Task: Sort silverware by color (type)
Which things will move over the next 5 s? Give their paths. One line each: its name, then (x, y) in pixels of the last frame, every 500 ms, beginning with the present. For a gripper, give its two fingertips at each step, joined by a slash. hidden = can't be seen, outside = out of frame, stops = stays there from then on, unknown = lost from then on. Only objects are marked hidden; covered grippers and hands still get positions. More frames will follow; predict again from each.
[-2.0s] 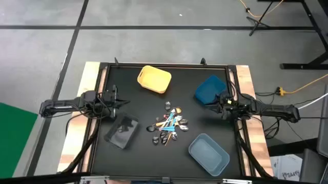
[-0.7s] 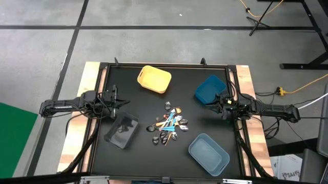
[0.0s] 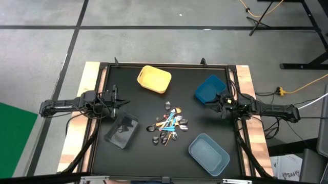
right gripper: (204, 103)/(204, 103) (204, 99)/(204, 98) (210, 97)/(209, 92) (195, 98)/(194, 94) (180, 99)/(179, 97) (172, 101)/(171, 99) (169, 105)/(167, 100) (166, 113)/(165, 107) (165, 122)/(164, 116) (166, 128)/(164, 122) (166, 129)/(164, 123)

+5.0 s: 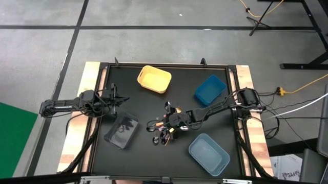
blue-handled spoon: (161, 128) (161, 128) (161, 128) (161, 128) (161, 127) (162, 126) (161, 126) (161, 126) (159, 125) (165, 118) (182, 106)
right gripper: (166, 129)/(164, 123) (166, 130)/(164, 124) (166, 130)/(164, 125) (165, 130)/(164, 126) (165, 128)/(165, 126) (165, 127)/(165, 126) (165, 127)/(165, 126) (165, 127)/(164, 126) (163, 126)/(162, 124) (168, 119)/(167, 117) (184, 107)/(184, 105)

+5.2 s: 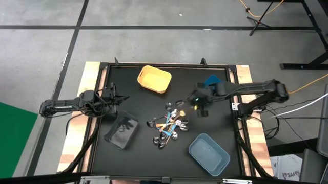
blue-handled spoon: (189, 102) (197, 97) (206, 92) (210, 90) (210, 90) (210, 89) (210, 91) stops
right gripper: (191, 102)/(190, 101) (199, 97)/(198, 96) (207, 92)/(206, 91) (212, 90)/(211, 89) (211, 90)/(210, 89) (211, 89)/(210, 88) (212, 91)/(209, 88) stops

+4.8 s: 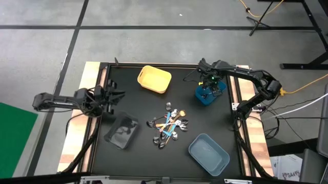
blue-handled spoon: (159, 129) (159, 129) (159, 129) (159, 129) (159, 129) (159, 129) (159, 128) (174, 117) (179, 91) (180, 80) (180, 79)
left gripper: (126, 91)/(126, 95) (148, 99)/(147, 105) (164, 116)/(161, 123) (162, 126)/(159, 133) (161, 127)/(158, 133) (160, 127)/(157, 133) (159, 128)/(158, 130) (173, 117)/(172, 119) (176, 91)/(176, 93) (177, 82)/(178, 83) (177, 81)/(178, 82)
right gripper: (213, 93)/(208, 89) (213, 93)/(208, 89) (213, 92)/(208, 88) (213, 92)/(208, 88) (212, 92)/(207, 88) (212, 91)/(207, 88) (215, 90)/(210, 87) (219, 93)/(214, 89) (209, 86)/(203, 80) (199, 82)/(193, 75) (192, 80)/(186, 74)

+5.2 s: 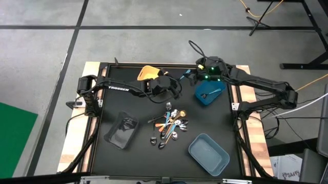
blue-handled spoon: (180, 79) (180, 79) (181, 79) (188, 80) (202, 83) (208, 89) (209, 89) (209, 90) stops
left gripper: (177, 81)/(178, 82) (177, 81)/(178, 82) (177, 81)/(179, 83) (178, 80)/(182, 85) (180, 81)/(184, 86) (180, 81)/(184, 86) (180, 81)/(184, 86) (180, 81)/(184, 86) (180, 82)/(184, 87) (179, 83)/(183, 88) (175, 96)/(180, 101)
right gripper: (189, 79)/(183, 74) (187, 76)/(184, 74) (186, 75)/(184, 74) (192, 76)/(191, 75) (205, 80)/(204, 79) (210, 86)/(209, 85) (211, 88)/(209, 87) (211, 89)/(209, 88) (212, 91)/(208, 87) stops

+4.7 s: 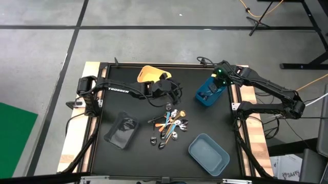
blue-handled spoon: (166, 125) (166, 125) (166, 125) (166, 125) (166, 125) (166, 125) (168, 125) (169, 123) (178, 111) (187, 99) (190, 92)
left gripper: (179, 83)/(183, 88) (173, 104)/(177, 109) (167, 116)/(173, 121) (163, 125)/(170, 129) (163, 128)/(169, 131) (164, 128)/(168, 130) (165, 128)/(166, 129) (167, 126)/(168, 127) (175, 113)/(177, 114) (184, 101)/(186, 102) (188, 94)/(189, 95)
right gripper: (214, 92)/(208, 87) (214, 92)/(208, 87) (214, 92)/(208, 87) (214, 92)/(208, 87) (214, 92)/(208, 87) (214, 92)/(208, 87) (214, 92)/(208, 87) (214, 92)/(208, 87) (210, 92)/(204, 87) (206, 92)/(199, 86) (203, 91)/(196, 86)

